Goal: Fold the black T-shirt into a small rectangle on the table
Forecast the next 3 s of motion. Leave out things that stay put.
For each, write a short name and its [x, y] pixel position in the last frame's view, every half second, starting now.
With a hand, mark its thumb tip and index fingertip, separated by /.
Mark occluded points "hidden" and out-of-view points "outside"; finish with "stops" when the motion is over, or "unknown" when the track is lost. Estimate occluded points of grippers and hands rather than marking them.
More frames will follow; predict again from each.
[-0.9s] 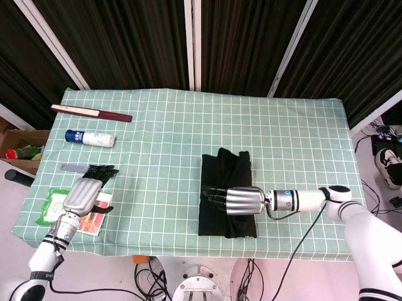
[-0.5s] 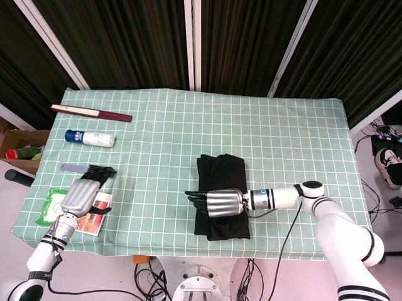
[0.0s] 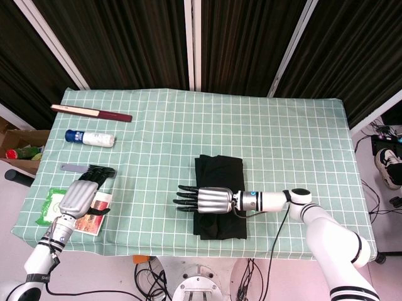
left robot hand: [110, 209]/[114, 172] [107, 209]/[110, 172] [109, 209]/[111, 172] [107, 210]/[109, 173] [105, 208]/[106, 171] [104, 209]/[104, 172] [77, 198]/[74, 160]
right robot hand: [193, 209]/[174, 202] [204, 204]/[190, 188] [214, 219]/[204, 208] [217, 233]/[203, 222] [224, 194]/[210, 182] [213, 191]/[202, 177] [262, 175]/[247, 150]

